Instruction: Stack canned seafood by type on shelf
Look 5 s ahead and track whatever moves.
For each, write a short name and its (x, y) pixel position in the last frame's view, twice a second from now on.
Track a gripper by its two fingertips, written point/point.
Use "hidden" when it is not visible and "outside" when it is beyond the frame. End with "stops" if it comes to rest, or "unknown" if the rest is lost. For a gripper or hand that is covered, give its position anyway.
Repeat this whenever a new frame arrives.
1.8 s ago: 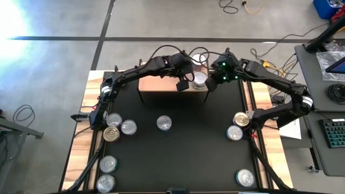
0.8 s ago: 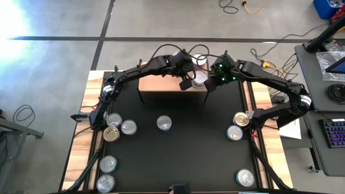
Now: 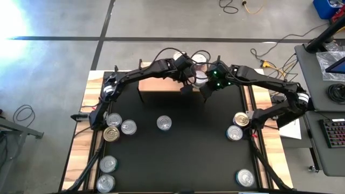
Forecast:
silver can with teal label: (164, 123) (164, 123) (164, 123) (164, 123) (164, 123) (164, 123) (164, 123) hidden hidden (169, 129) hidden
left gripper: (193, 81)/(194, 75) (189, 82)/(190, 76) (184, 101)/(185, 95) (159, 114)/(161, 108) (156, 119)/(157, 113) (152, 124)/(154, 119) (145, 135)/(147, 130) (140, 142)/(143, 137) (140, 143)/(143, 138) (140, 142)/(144, 137) (146, 138)/(149, 133)
right gripper: (205, 86)/(204, 80) (207, 86)/(206, 80) (202, 89)/(202, 83) (195, 107)/(194, 101) (189, 123)/(190, 113) (184, 139)/(187, 125) (169, 138)/(172, 123) (163, 131)/(165, 116) (164, 134)/(168, 119) (166, 136)/(171, 122) (166, 137)/(171, 123)

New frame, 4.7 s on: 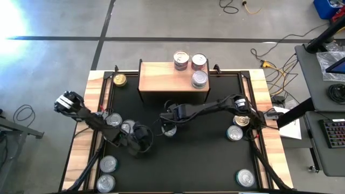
silver can with teal label: (169, 129) hidden (172, 127) (170, 140) (171, 146) (174, 148) (178, 146) (179, 146) (178, 146) (176, 147) (176, 148)
left gripper: (142, 140)/(146, 135) (149, 136)/(152, 131) (149, 130)/(151, 124) (151, 141)/(153, 135) (152, 147)/(155, 142) (153, 150)/(155, 144) (164, 142)/(166, 136) (157, 142)/(159, 136) (158, 148)/(160, 142) (168, 153)/(169, 144) (170, 154)/(171, 143)
right gripper: (166, 136)/(171, 122) (166, 138)/(171, 123) (169, 134)/(174, 120) (167, 147)/(171, 132) (170, 154)/(172, 138) (175, 156)/(175, 139) (179, 154)/(176, 138) (180, 155)/(177, 138) (180, 155)/(177, 138) (177, 155)/(176, 139) (177, 156)/(176, 140)

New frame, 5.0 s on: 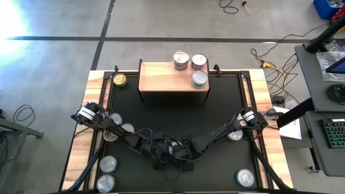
silver can with teal label: (176, 148) (176, 148) (176, 148) (175, 147) (174, 138) (171, 115) (167, 91) (169, 81) (172, 78) (174, 80) (175, 81)
left gripper: (170, 154)/(171, 143) (172, 155)/(172, 141) (175, 156)/(175, 140) (176, 155)/(176, 139) (174, 146)/(175, 130) (170, 124)/(172, 107) (166, 100)/(169, 84) (168, 89)/(172, 74) (172, 87)/(174, 71) (174, 88)/(176, 73) (175, 88)/(177, 73)
right gripper: (177, 156)/(176, 140) (177, 156)/(176, 140) (177, 156)/(176, 140) (177, 155)/(176, 138) (177, 147)/(176, 130) (178, 125)/(178, 105) (178, 101)/(178, 83) (180, 90)/(179, 74) (180, 85)/(179, 72) stops

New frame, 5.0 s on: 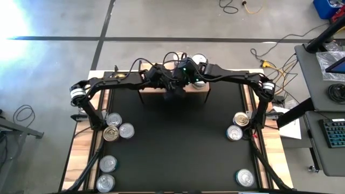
silver can with teal label: (175, 81) (176, 81) (178, 80) (180, 79) (182, 79) stops
left gripper: (175, 88)/(177, 73) (176, 88)/(178, 73) (177, 88)/(180, 73) (177, 85)/(180, 70) (161, 91)/(166, 72) (156, 111)/(161, 89) (166, 141)/(169, 117) (185, 151)/(183, 128) (204, 153)/(198, 132) (206, 155)/(199, 135) (206, 158)/(198, 138)
right gripper: (178, 84)/(177, 72) (179, 84)/(178, 72) (180, 83)/(180, 71) (181, 83)/(180, 71) (183, 80)/(183, 69) (188, 93)/(188, 81) (199, 123)/(198, 109) (216, 148)/(213, 134) (232, 174)/(230, 159) (240, 185)/(242, 168) (241, 186)/(246, 169)

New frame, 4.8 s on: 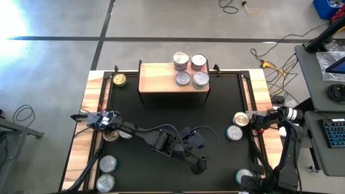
silver pull-tab can with teal label: (244, 178) (244, 178) hidden hidden hidden (205, 164) stops
left gripper: (206, 157)/(199, 137) (206, 159)/(198, 139) (193, 168)/(187, 149) (170, 171)/(171, 154) (165, 171)/(168, 155) (165, 172)/(169, 155) (165, 171)/(169, 155) (172, 162)/(174, 146) (166, 149)/(168, 134) (158, 145)/(161, 132) (163, 149)/(166, 134)
right gripper: (241, 186)/(246, 169) (241, 186)/(246, 170) (229, 182)/(234, 166) (211, 175)/(216, 160) (208, 173)/(211, 156) (212, 169)/(214, 151) (229, 146)/(230, 128) (231, 141)/(234, 125) (222, 143)/(225, 127) (204, 147)/(206, 131) (189, 154)/(190, 137)

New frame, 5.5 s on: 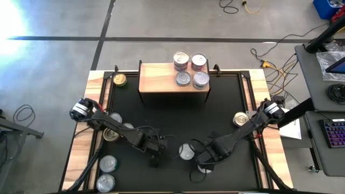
silver can with blue label: (187, 151) (187, 151) (187, 151) (188, 153) (187, 150) (185, 145) (177, 123) (169, 102) (174, 91) (178, 80) (181, 78)
left gripper: (173, 158)/(176, 136) (175, 161)/(177, 140) (183, 160)/(183, 141) (186, 161)/(187, 142) (187, 159)/(187, 141) (186, 153)/(186, 137) (177, 132)/(178, 116) (168, 112)/(171, 94) (172, 100)/(176, 84) (177, 88)/(181, 73) (180, 86)/(183, 71)
right gripper: (194, 160)/(192, 141) (191, 159)/(189, 140) (189, 156)/(186, 135) (187, 158)/(184, 137) (185, 157)/(183, 135) (188, 153)/(186, 133) (188, 134)/(189, 118) (189, 114)/(193, 103) (187, 99)/(189, 88) (185, 84)/(186, 72) (185, 82)/(185, 70)

